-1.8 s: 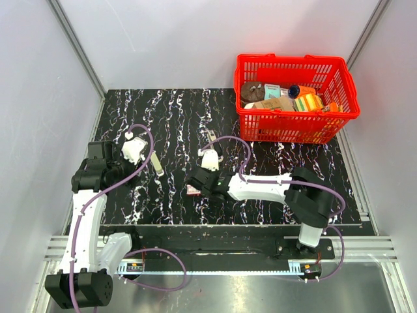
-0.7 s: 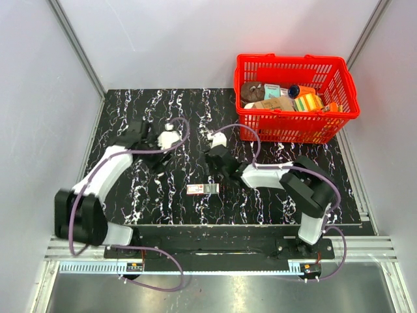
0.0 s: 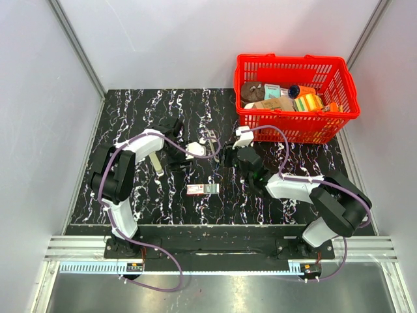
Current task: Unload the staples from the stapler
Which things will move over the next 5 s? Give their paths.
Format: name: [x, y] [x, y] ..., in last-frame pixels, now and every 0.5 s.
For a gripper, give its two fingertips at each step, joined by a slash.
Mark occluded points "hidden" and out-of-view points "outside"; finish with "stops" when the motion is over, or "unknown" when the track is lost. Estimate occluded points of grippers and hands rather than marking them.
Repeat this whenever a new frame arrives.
small silver staple strip: [184, 170] [184, 170] [184, 170] [185, 168] hidden hidden [205, 135] stops
robot's left gripper: [181, 160]/[181, 172] [185, 163]/[184, 174] [186, 165]/[186, 173] [187, 166]/[186, 169] [187, 165]/[187, 167] [192, 137]/[193, 138] [207, 132]/[207, 133] [207, 127]/[207, 128] stops
robot's right gripper: [218, 149]/[226, 148] [218, 150]/[226, 149] [227, 145]/[235, 145] [229, 145]/[235, 145] [230, 145]/[236, 144] [230, 142]/[236, 141] [215, 143]/[222, 140] [211, 139]/[216, 135] [206, 136]/[209, 133] [205, 134]/[207, 133] [205, 135]/[206, 134]

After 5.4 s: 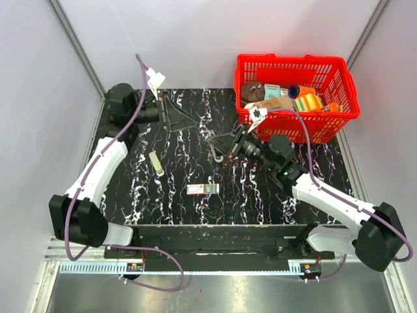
robot's left gripper: [193, 118]/[196, 122] [169, 136]/[181, 142] [165, 146]/[177, 153] [167, 149]/[178, 156] stops
robot's right gripper: [208, 139]/[209, 138] [214, 172]/[216, 172] [213, 182]/[215, 182] [213, 186]/[215, 186] [212, 188]/[215, 188] stops

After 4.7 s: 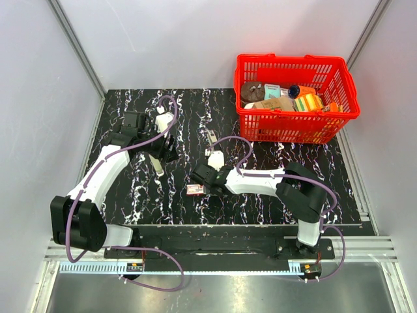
robot's left gripper: [168, 150]/[178, 158] [168, 150]/[179, 158] [168, 150]/[179, 158] [169, 150]/[179, 158] [180, 168]/[187, 178] [181, 175]/[186, 186] [180, 178]/[185, 189] stops
robot's right gripper: [214, 188]/[216, 188] [213, 189]/[217, 188] [213, 188]/[218, 188] [209, 183]/[214, 183] [235, 180]/[238, 181] [226, 181]/[228, 182] [220, 181]/[221, 183] [224, 185]/[225, 186] [222, 186]/[223, 187] [219, 187]/[220, 188] [214, 188]/[215, 188]

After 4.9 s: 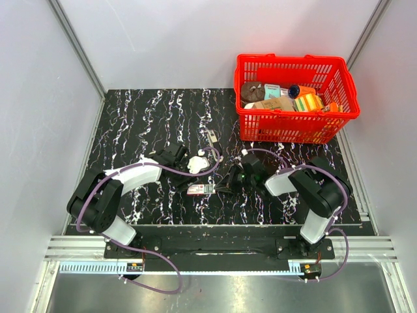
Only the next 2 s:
robot's left gripper: [182, 179]/[187, 190] [182, 179]/[187, 190] [182, 178]/[187, 190] [182, 178]/[186, 189] [160, 146]/[174, 165]
robot's right gripper: [216, 188]/[217, 188] [209, 189]/[210, 189] [204, 188]/[206, 189] [203, 186]/[211, 190] [215, 173]/[234, 175]

